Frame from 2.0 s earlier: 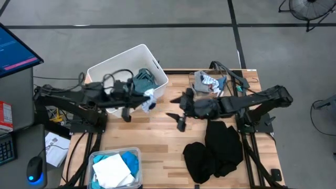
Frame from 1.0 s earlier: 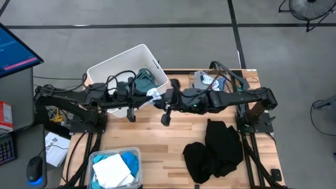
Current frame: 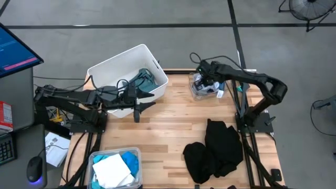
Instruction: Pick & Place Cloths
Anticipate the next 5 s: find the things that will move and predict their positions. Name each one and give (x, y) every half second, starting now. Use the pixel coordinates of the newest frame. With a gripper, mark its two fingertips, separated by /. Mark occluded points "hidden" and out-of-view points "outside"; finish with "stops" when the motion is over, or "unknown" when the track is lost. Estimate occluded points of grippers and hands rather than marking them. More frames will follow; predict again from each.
blue-and-white striped sock: (201, 82) (206, 85) (209, 86) stops
black garment: (214, 152) (214, 152) (214, 152) (214, 152) (209, 152) (198, 145) (184, 113) (178, 96) (172, 92) (167, 95) (159, 80)
robot's left gripper: (155, 95)/(156, 102) (155, 95)/(156, 103) (154, 100)/(155, 112) (153, 115)/(151, 127) (152, 119)/(149, 131) (146, 115)/(143, 126) (142, 109)/(139, 121) (151, 102)/(150, 117) (172, 95)/(174, 109) (182, 107)/(178, 119) (167, 89)/(167, 90)
robot's right gripper: (205, 82)/(205, 82) (207, 89)/(210, 87) (211, 83)/(221, 79) (213, 128)/(224, 125) (211, 148)/(218, 144) (197, 130)/(197, 130) (190, 97)/(190, 97) (190, 70)/(191, 70) (177, 72)/(178, 72) (166, 76)/(166, 76) (174, 63)/(175, 63)

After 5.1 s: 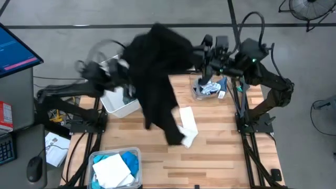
black garment: (156, 75) (132, 55) (125, 72) (129, 80) (131, 83) (133, 83) stops
white sock with gray bands: (184, 129) (184, 129) (184, 129) (184, 129) (184, 129) (184, 129) (184, 129) (184, 129) (184, 129) (183, 128) (184, 114)
robot's left gripper: (155, 72)/(155, 72) (124, 40)/(124, 40) (120, 58)/(120, 58) (121, 62)/(126, 69) (123, 66)/(131, 73) (128, 74)/(136, 77) (127, 74)/(134, 74) (114, 79)/(116, 80) (95, 76)/(90, 79) (94, 77)/(88, 81) (94, 76)/(88, 81)
robot's right gripper: (178, 55)/(178, 54) (155, 42)/(156, 41) (149, 67)/(150, 65) (153, 75)/(158, 64) (171, 78)/(177, 67) (174, 90)/(181, 78) (180, 97)/(187, 87) (183, 117)/(191, 108) (187, 132)/(195, 125) (186, 138)/(192, 132) (186, 119)/(186, 118)

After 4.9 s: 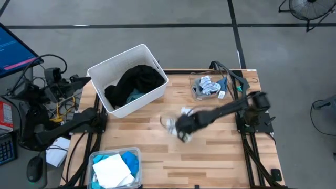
white sock with gray bands: (181, 125) (198, 72) (203, 82) (207, 86) stops
robot's left gripper: (94, 77)/(88, 81) (98, 74)/(93, 78) (108, 70)/(105, 73) (116, 68)/(115, 70) (117, 67)/(116, 71) (101, 72)/(101, 77) (102, 87)/(102, 87) (117, 84)/(117, 84) (130, 111)/(130, 111) (113, 122)/(113, 122) (117, 136)/(117, 136)
robot's right gripper: (188, 130)/(188, 130) (207, 74)/(207, 74) (212, 81)/(212, 81) (212, 92)/(212, 91) (213, 79)/(218, 74) (214, 82)/(216, 79) (202, 103)/(202, 103) (201, 99)/(201, 99) (201, 100)/(201, 100) (199, 109)/(199, 109) (205, 113)/(205, 113)

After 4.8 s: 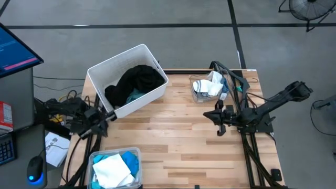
robot's left gripper: (108, 136)/(108, 136) (128, 128)/(128, 128) (131, 121)/(131, 121) stops
robot's right gripper: (202, 114)/(202, 114) (204, 110)/(204, 110) (202, 106)/(202, 106) (200, 107)/(200, 107) (215, 94)/(215, 94) (211, 115)/(211, 115) stops

